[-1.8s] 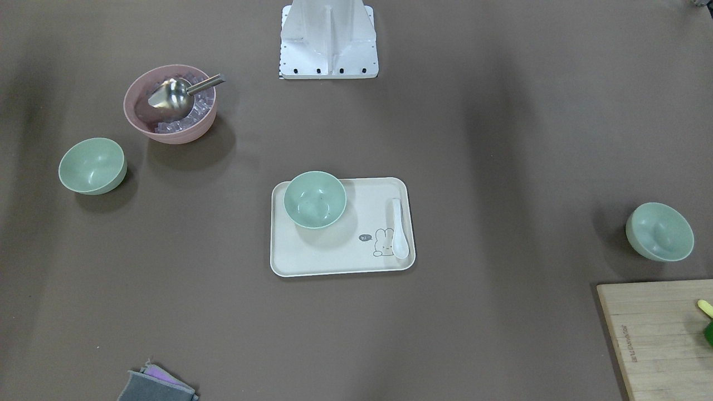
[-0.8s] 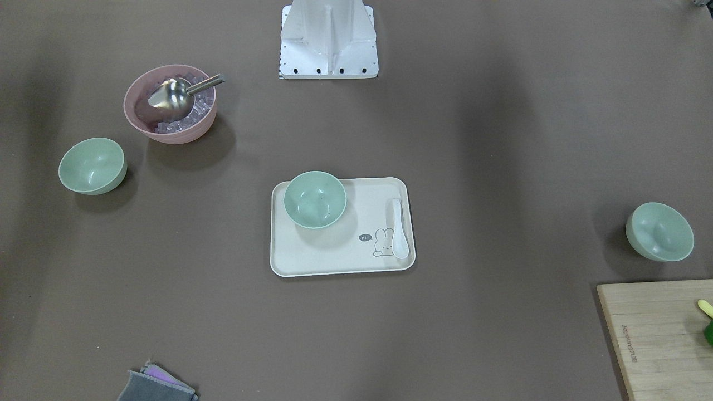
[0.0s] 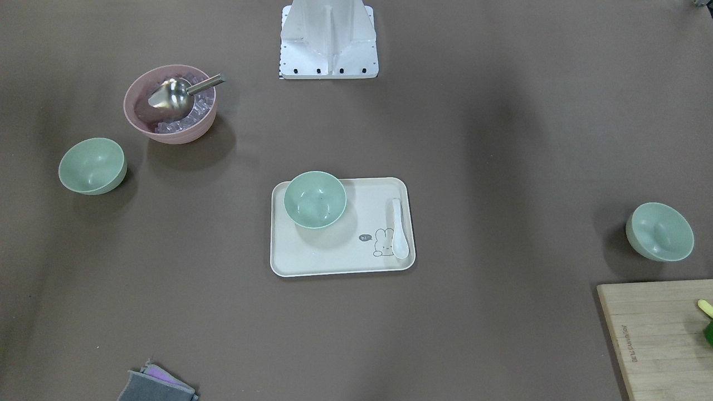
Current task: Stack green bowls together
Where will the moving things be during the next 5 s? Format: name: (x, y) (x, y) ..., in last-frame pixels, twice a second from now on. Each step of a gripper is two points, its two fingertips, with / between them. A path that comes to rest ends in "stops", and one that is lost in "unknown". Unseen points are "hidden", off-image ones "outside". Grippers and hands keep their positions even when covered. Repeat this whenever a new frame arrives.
robot's left gripper: outside outside outside outside/(681, 228) outside/(679, 237) (698, 242)/(689, 240) (694, 240)/(687, 239) (694, 240)/(686, 238) (685, 239)/(678, 237) (680, 240)/(672, 238) (689, 241)/(679, 239)
robot's right gripper: outside outside (32, 180)/outside (54, 185)/(1, 193) stops

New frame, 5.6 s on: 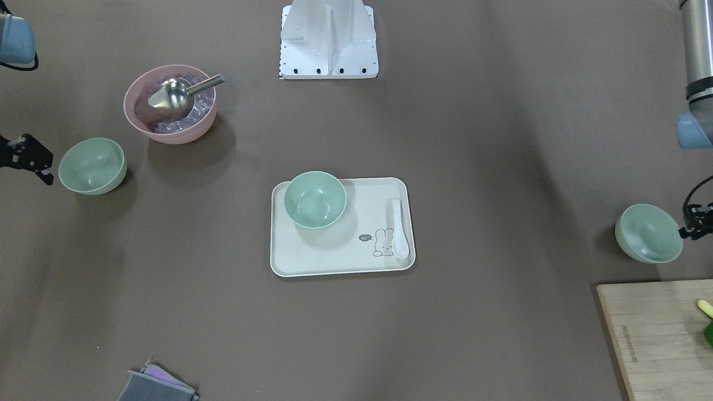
green bowl: (648, 233) (648, 232) (648, 230) (645, 230) (635, 233) (556, 220) (456, 202) (356, 185) (338, 188) (325, 193) (314, 197)
robot's left gripper: (690, 240)/(680, 239) (686, 240)/(676, 238) (679, 239)/(669, 237) (674, 238)/(671, 237) (664, 241)/(662, 241) (580, 224)/(579, 224) (457, 202)/(456, 202) (370, 178)/(368, 178) (349, 182)/(348, 182) (348, 189)/(346, 189) (347, 191)/(345, 192)

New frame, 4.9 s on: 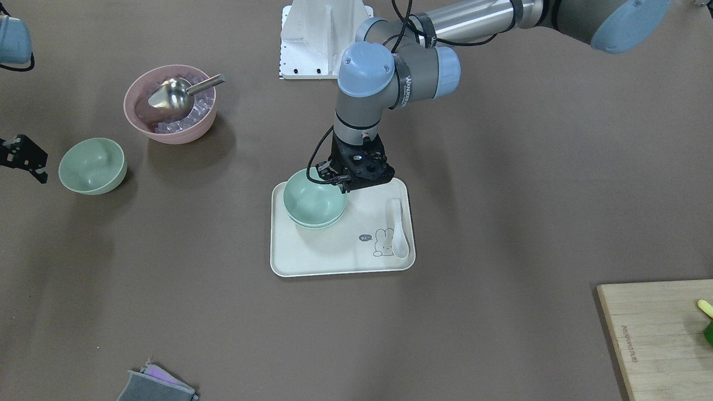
robot's left gripper: (347, 191)/(345, 192) (347, 191)/(346, 191) (346, 191)/(345, 191) (356, 189)/(335, 191) (450, 182)/(408, 180) (589, 179)/(548, 181) (610, 170)/(571, 175) stops
robot's right gripper: (44, 181)/outside (44, 181)/outside (44, 181)/outside (44, 182)/outside (42, 183)/outside (51, 184)/(2, 193) (63, 169)/(20, 177) (72, 174)/(36, 180) (80, 176)/(57, 179) (77, 176)/(68, 177) (76, 175)/(68, 176)

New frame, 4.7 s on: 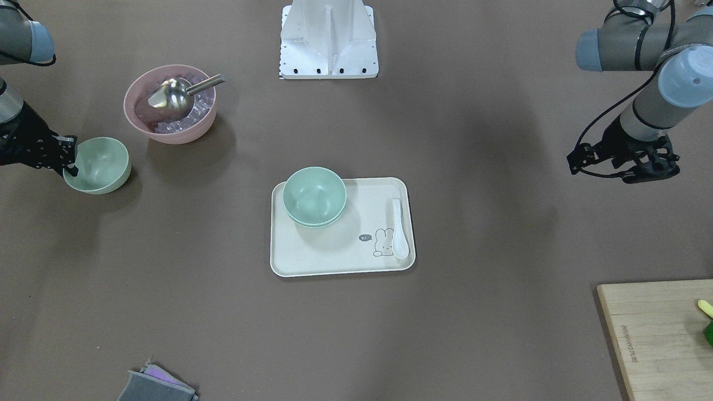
green bowl: (97, 166) (94, 167) (91, 168) (90, 173) (98, 189) (204, 189) (278, 188) (296, 188) (314, 187) (317, 194) (319, 194)
robot's left gripper: (610, 170)/(571, 174) (609, 170)/(570, 174) (609, 169)/(570, 174) (609, 170)/(571, 175) (609, 170)/(571, 175) (608, 170)/(570, 175) (662, 165)/(621, 167) outside outside stops
robot's right gripper: (77, 175)/(68, 177) (76, 175)/(67, 176) (72, 175)/(67, 176) (55, 175)/(53, 176) (67, 199)/(65, 200) (194, 208)/(192, 208) (251, 190)/(249, 191) (269, 180)/(267, 180) (282, 190)/(280, 190) (285, 201)/(283, 201) (290, 201)/(288, 201)

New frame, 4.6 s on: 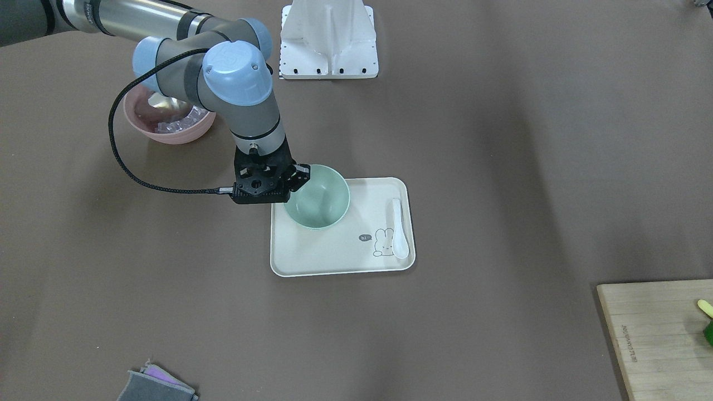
robot's right gripper: (285, 202)/(283, 202) (291, 200)/(290, 200) (290, 199)/(288, 199) (286, 201)/(284, 201) (283, 202)/(281, 203) (283, 203)/(281, 204) (284, 202)/(282, 203) (296, 201)/(282, 203) (296, 205)/(252, 208) (218, 214)/(171, 221) (77, 208)/(24, 220)

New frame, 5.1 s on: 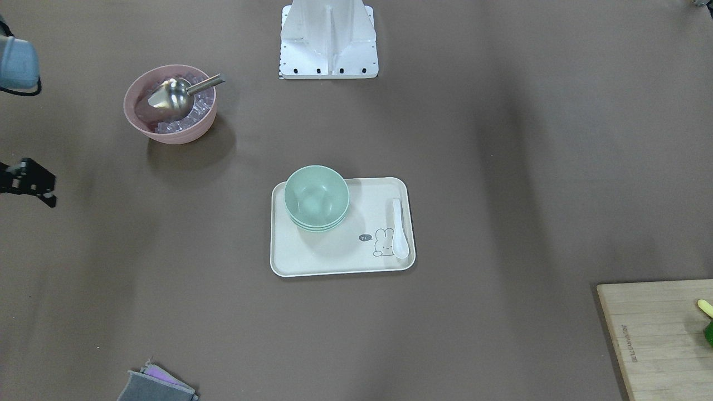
robot's right gripper: (51, 204)/outside outside outside outside outside outside outside outside outside stops

